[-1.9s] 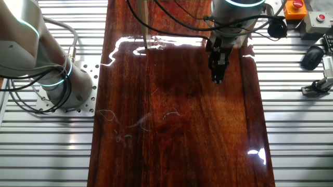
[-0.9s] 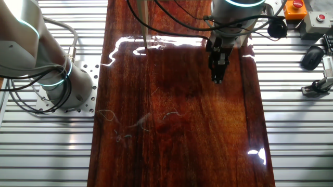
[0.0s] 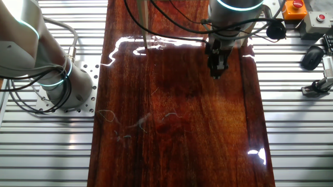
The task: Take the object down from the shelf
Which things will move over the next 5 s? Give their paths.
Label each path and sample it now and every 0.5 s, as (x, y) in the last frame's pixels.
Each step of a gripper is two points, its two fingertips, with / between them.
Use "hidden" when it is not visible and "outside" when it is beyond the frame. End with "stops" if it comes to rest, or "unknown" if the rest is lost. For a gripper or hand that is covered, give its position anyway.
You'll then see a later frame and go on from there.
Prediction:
gripper: (211, 59)/(213, 76) (212, 67)/(213, 70) (212, 68)/(212, 68) (212, 67)/(212, 67) (212, 56)/(212, 56) (213, 56)/(213, 56) (213, 56)/(213, 56) (213, 46)/(213, 46) (209, 25)/(209, 25) (210, 23)/(210, 23) (209, 0)/(209, 0)

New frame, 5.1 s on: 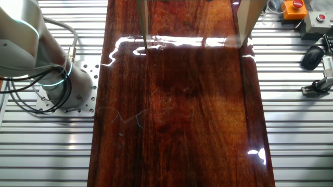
gripper: (209, 0)/(209, 0) outside outside outside outside outside outside outside outside outside outside

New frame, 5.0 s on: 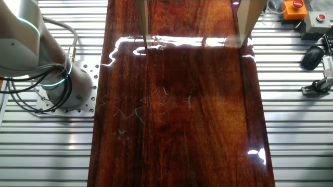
yellow toy bird with blue wings: hidden hidden hidden hidden hidden (215, 0) (215, 0) (215, 1) (218, 10) (219, 12) (221, 25)
gripper: outside outside outside outside outside outside outside outside (207, 8)/(211, 19) (207, 9)/(212, 21) (213, 37)/(218, 49)

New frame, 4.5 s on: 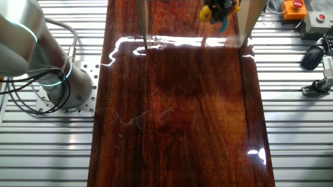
yellow toy bird with blue wings: (219, 12) (221, 25) (224, 39) (226, 57) (226, 60) (223, 68) (220, 79) (219, 80) (219, 86) (219, 94) (216, 96)
gripper: (207, 9)/(212, 21) (213, 37)/(218, 49) (212, 38)/(218, 49) (216, 58)/(220, 69) (215, 58)/(220, 70) (210, 62)/(214, 74) (209, 77)/(214, 87) (209, 77)/(214, 87) (210, 85)/(215, 95) (210, 93)/(215, 103) (207, 93)/(212, 102)

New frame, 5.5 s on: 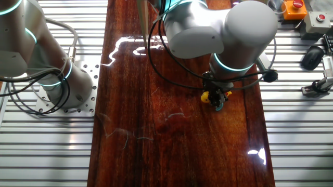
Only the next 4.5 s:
gripper: (207, 93)/(211, 103) (207, 93)/(212, 103) (207, 93)/(211, 103) (207, 93)/(211, 103) (207, 94)/(212, 103) (206, 91)/(213, 105) (206, 88)/(216, 106) (208, 94)/(213, 104) (212, 101)/(212, 102) (214, 115)/(214, 115)

